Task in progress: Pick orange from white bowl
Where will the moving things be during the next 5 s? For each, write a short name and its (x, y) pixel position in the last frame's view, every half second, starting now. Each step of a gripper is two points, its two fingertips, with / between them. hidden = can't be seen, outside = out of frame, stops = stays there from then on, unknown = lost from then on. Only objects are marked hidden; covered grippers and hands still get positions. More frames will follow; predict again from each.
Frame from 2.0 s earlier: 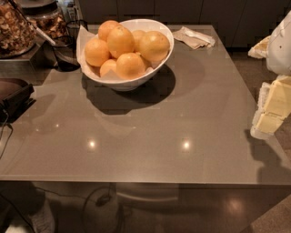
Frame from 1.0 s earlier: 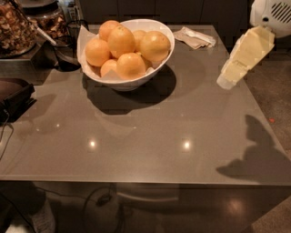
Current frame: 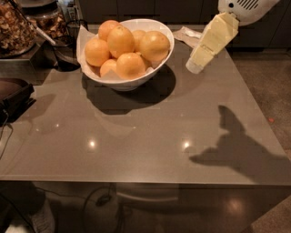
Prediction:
robot gripper: (192, 69)/(221, 17) (179, 63)/(207, 13) (166, 56)/(194, 9) (151, 48)/(179, 6) (133, 37)/(160, 3) (118, 31)/(144, 3) (113, 33)/(137, 7) (112, 36)/(135, 11) (111, 36)/(133, 15) (110, 39)/(132, 20) (109, 43)/(131, 26)

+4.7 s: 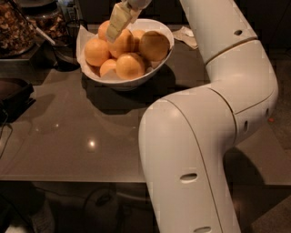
orange: (121, 42) (121, 42) (121, 42) (121, 42) (121, 42) (121, 42) (120, 42) (118, 39) (111, 30) (106, 21) (106, 21)
robot gripper: (110, 40)/(132, 22) (109, 45)/(131, 28) (108, 48)/(131, 32) (108, 50)/(131, 34) (109, 52)/(131, 36) (110, 51)/(129, 36) (110, 50)/(128, 36) (108, 46)/(126, 33) (101, 36)/(119, 24) (96, 28)/(114, 15) (95, 28)/(114, 15)

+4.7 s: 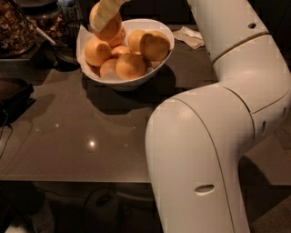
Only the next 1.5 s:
orange: (105, 21) (106, 21) (108, 25) (110, 29)
robot gripper: (95, 29)/(114, 15) (95, 28)/(114, 15) (97, 31)/(116, 18) (98, 34)/(118, 21)

